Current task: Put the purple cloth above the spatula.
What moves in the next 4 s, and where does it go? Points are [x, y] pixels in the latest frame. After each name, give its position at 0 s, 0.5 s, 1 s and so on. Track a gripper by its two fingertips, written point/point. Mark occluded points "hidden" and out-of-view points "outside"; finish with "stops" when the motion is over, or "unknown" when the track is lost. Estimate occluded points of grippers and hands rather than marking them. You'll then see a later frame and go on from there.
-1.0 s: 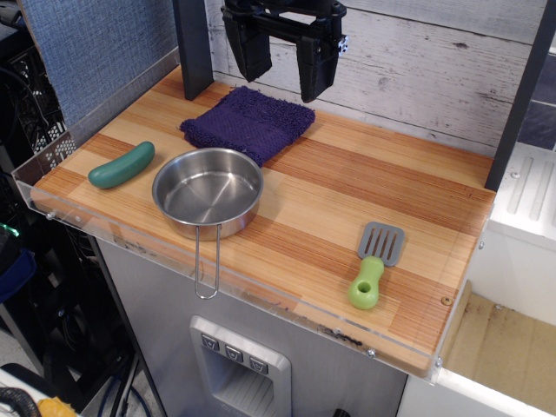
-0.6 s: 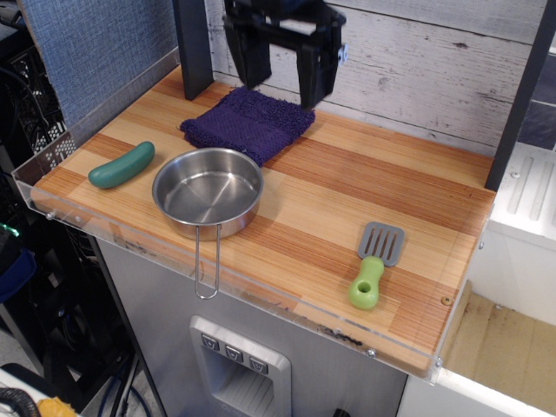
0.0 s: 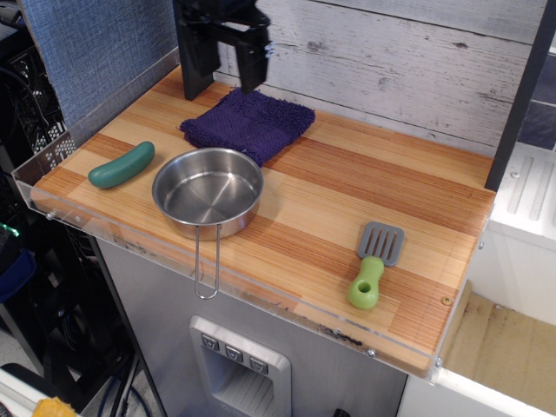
purple cloth: [248, 125] [248, 125] [248, 125] [249, 126] [251, 128] [346, 170] [402, 188] stops
black robot gripper: [207, 74]/[250, 91] [201, 92]/[240, 109] [203, 107]/[241, 126] [206, 119]/[245, 138] [207, 122]/[250, 139] [295, 162]/[344, 183] [345, 167]/[402, 189] [336, 142]/[396, 162] [341, 82]/[405, 96]

